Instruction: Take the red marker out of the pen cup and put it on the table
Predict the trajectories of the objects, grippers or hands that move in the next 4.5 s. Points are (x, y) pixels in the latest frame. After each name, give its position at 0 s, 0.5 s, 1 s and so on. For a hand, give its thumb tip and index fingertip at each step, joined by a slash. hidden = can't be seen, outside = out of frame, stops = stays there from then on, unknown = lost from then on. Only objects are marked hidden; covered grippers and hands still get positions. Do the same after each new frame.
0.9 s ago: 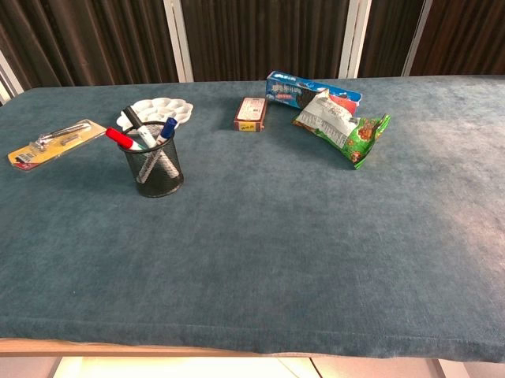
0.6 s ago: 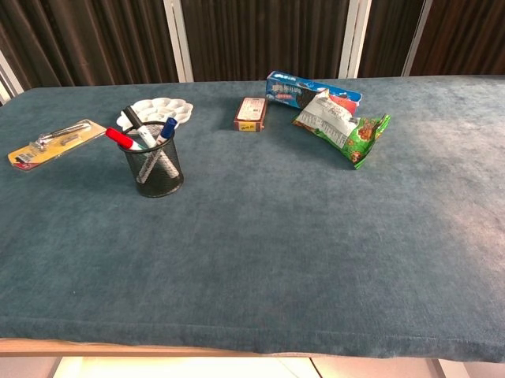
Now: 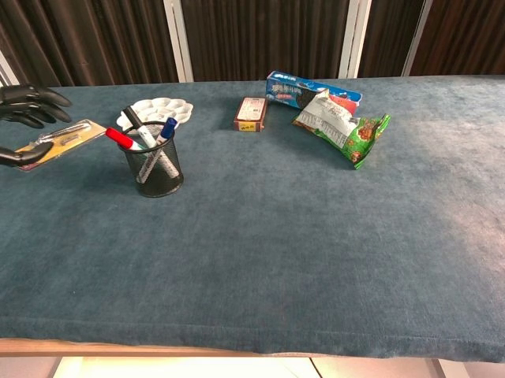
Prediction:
red-capped marker: (137, 148) (137, 148) (137, 148) (137, 148) (129, 139) (111, 102) (150, 79) (219, 140) (223, 183) (220, 196)
left robot hand: (53, 144)/(72, 104) (114, 146)/(120, 122) (120, 143)/(122, 128) (120, 141)/(122, 128) (116, 132)/(114, 120) (95, 95)/(92, 80) (134, 74)/(130, 57) (217, 138)/(215, 126) (215, 143)/(221, 76) outside

